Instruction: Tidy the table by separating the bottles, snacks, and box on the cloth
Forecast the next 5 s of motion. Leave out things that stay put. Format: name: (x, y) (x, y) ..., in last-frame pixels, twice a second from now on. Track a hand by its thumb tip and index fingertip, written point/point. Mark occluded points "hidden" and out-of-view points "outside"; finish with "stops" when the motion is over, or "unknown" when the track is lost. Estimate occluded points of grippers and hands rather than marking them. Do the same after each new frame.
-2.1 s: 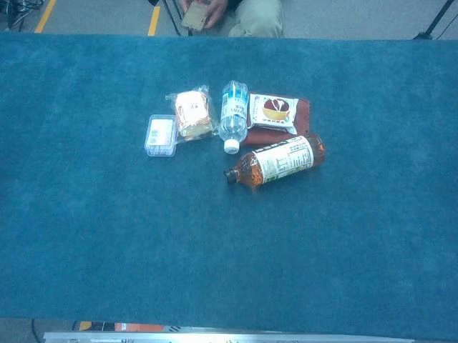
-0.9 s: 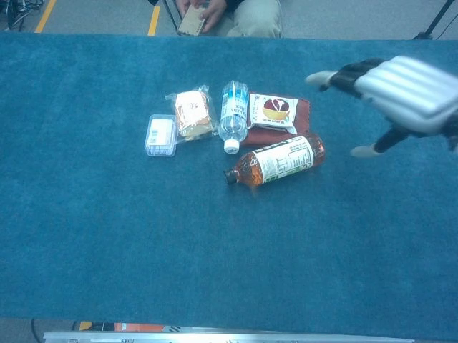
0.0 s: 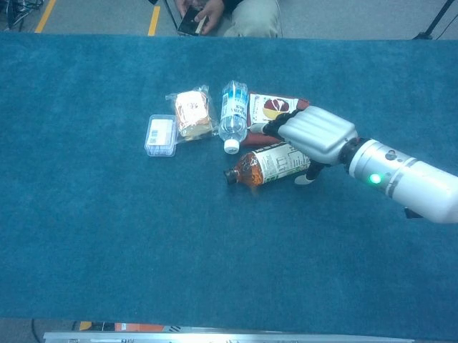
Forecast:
amber tea bottle: (278, 161) (278, 161) (284, 159) (312, 134) (334, 127) (326, 149) (335, 156) (343, 156) stops
right robot hand: (296, 181)/(248, 129) (290, 187)/(245, 139) (291, 179)/(263, 135) (316, 156)/(292, 108) (337, 148)/(315, 101) (331, 169)/(305, 126) (340, 175)/(309, 131) (349, 167)/(313, 117) (352, 147)/(318, 87) (321, 117)/(296, 52) (290, 119)/(268, 62)
human hand on the left: (197, 8)/(181, 19) (184, 13)/(182, 21) (183, 12)/(181, 19) (185, 11)/(183, 19) stops

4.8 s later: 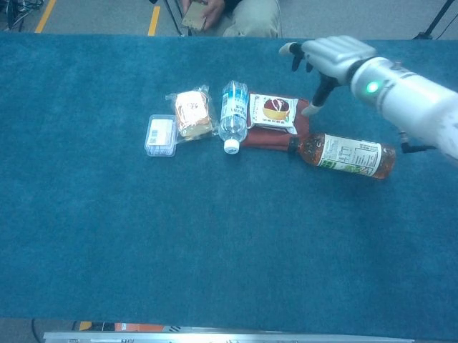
white snack packet: (273, 112) (273, 112) (273, 112) (273, 113) (266, 103) (223, 139) (210, 197) (219, 224) (227, 228) stops
right robot hand: (303, 113)/(280, 51) (276, 126)/(254, 74) (275, 134)/(253, 82) (271, 130)/(255, 91) (268, 119)/(249, 79) (228, 156)/(196, 110) (220, 215)/(177, 180) (229, 234)/(178, 199) (233, 210)/(175, 160) (258, 157)/(212, 97) (284, 115)/(254, 56)
human hand on the left: (187, 9)/(184, 16) (186, 11)/(184, 18) (190, 12)/(187, 19) (197, 7)/(185, 19) (196, 9)/(185, 19) (198, 8)/(185, 19) (198, 8)/(184, 19) (197, 8)/(184, 19) (194, 8)/(183, 18) stops

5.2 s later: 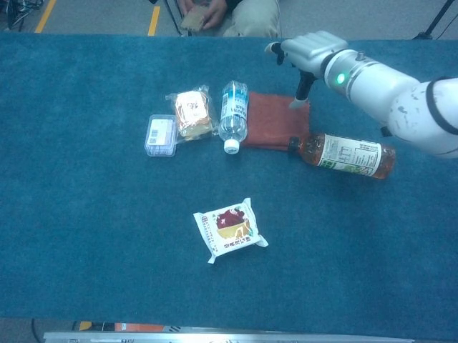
dark red cloth: (276, 121) (276, 121) (276, 121) (277, 123) (277, 124) (260, 107) (212, 84) (149, 93) (121, 115) (125, 152) (125, 152)
right robot hand: (290, 106)/(266, 50) (284, 124)/(260, 73) (284, 131)/(262, 83) (285, 129)/(268, 91) (285, 125)/(276, 99) (269, 106)/(262, 79) (225, 86)/(221, 53) (161, 93)/(156, 60) (127, 110)/(119, 74) (124, 122)/(99, 62) (182, 94)/(152, 29)
human hand on the left: (192, 9)/(183, 18) (192, 9)/(183, 18) (192, 9)/(183, 18) (194, 9)/(183, 18) (196, 9)/(183, 18) (193, 9)/(183, 18) (195, 10)/(183, 18) (192, 9)/(183, 18) (188, 11)/(184, 19) (184, 13)/(182, 20) (183, 12)/(182, 19)

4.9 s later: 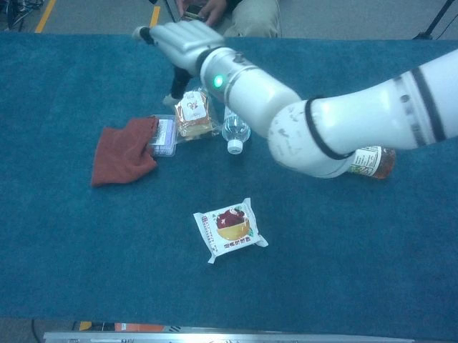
smartphone: (192, 16) (195, 16) (195, 17) (192, 21) (195, 15) (193, 14) (190, 14) (188, 14) (183, 15) stops
right robot hand: (164, 101)/(134, 36) (253, 64)/(223, 0) (324, 63)/(304, 0) (368, 64)/(351, 0) (378, 66)/(364, 0) (389, 68)/(365, 0) (406, 70)/(382, 0) (418, 71)/(395, 0) (428, 73)/(405, 0) (435, 72)/(413, 0) (437, 70)/(416, 0)
left robot hand: outside outside (48, 107)/(64, 52) (99, 104)/(114, 61) (138, 114)/(161, 70) (164, 124)/(188, 81) (177, 126)/(194, 85) (186, 128)/(203, 86) (191, 129)/(209, 85) (192, 128)/(208, 86) (193, 126)/(203, 87)
human hand on the left: (182, 12)/(181, 19) (186, 10)/(184, 17) (187, 11)/(184, 18) (184, 14)/(182, 20) (187, 9)/(184, 16) (183, 7)/(182, 16) (180, 7)/(179, 15) stops
human hand on the right: (200, 16)/(205, 27) (205, 19)/(208, 28) (203, 20)/(207, 28) (198, 13)/(203, 30) (200, 21)/(208, 29) (197, 8)/(205, 25) (192, 7)/(200, 25) (188, 7)/(198, 26) (181, 4)/(192, 28) (177, 5)/(189, 32) (179, 5)/(190, 33)

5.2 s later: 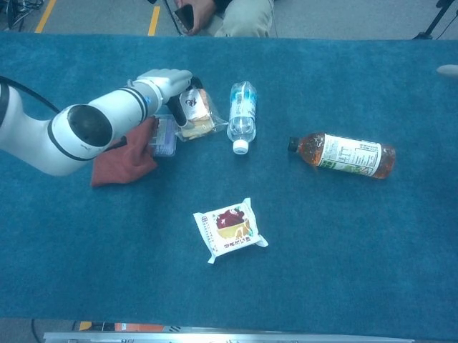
bread in clear bag: (195, 113) (191, 103) (182, 112) (172, 137) (161, 165) (174, 200) (174, 222) (164, 229) stops
right robot hand: (437, 69)/(417, 0) (433, 63)/(414, 0) (429, 66)/(410, 0) (431, 64)/(415, 0) (434, 58)/(422, 0) (429, 60)/(418, 0) (433, 60)/(420, 0) (432, 64)/(415, 0) (434, 77)/(419, 0) outside outside
left robot hand: (193, 126)/(201, 88) (188, 115)/(197, 76) (178, 126)/(193, 83) (166, 153)/(185, 105) (153, 182)/(175, 132) (167, 218)/(190, 164) (175, 226)/(203, 166) (146, 181)/(170, 115) (80, 122)/(83, 50) outside outside
human hand on the right: (180, 5)/(190, 34) (179, 3)/(188, 32) (185, 18)/(183, 27) (184, 14)/(186, 27) (179, 3)/(191, 28) stops

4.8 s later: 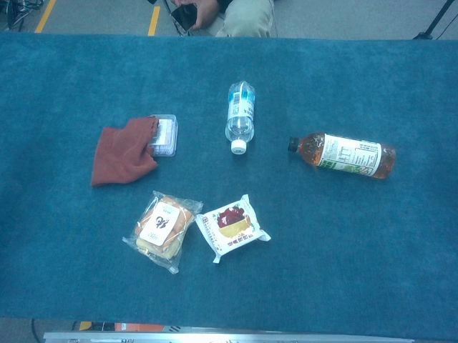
dark red cloth: (125, 152) (125, 152) (125, 152) (125, 152) (125, 152) (125, 152) (125, 152) (125, 152) (122, 153) (117, 138) (118, 102)
smartphone: (185, 16) (185, 16) (187, 16) (187, 14) (186, 8) (192, 4) (215, 1) (221, 7) (217, 9) (205, 9) (193, 4)
left robot hand: outside outside outside outside outside (34, 146)/(44, 74) (107, 155)/(117, 99) (131, 162)/(140, 109) (137, 160)/(141, 121) (133, 135)/(133, 104) (131, 99)/(130, 67)
human hand on the left: (177, 5)/(177, 15) (178, 5)/(177, 15) (179, 5)/(178, 15) (178, 3)/(178, 13) (176, 1)/(179, 11) outside (212, 4)/(214, 9) (215, 9)/(220, 17) (208, 10)/(214, 19) (195, 6)/(202, 17) outside
human hand on the right: (180, 3)/(192, 29) (180, 3)/(193, 29) (187, 4)/(194, 29) (190, 4)/(193, 27) (195, 1)/(189, 24) (203, 1)/(198, 17) (221, 5)/(215, 14) (230, 10)/(226, 21) (228, 12)/(223, 24) (217, 12)/(210, 24) (203, 9)/(198, 18)

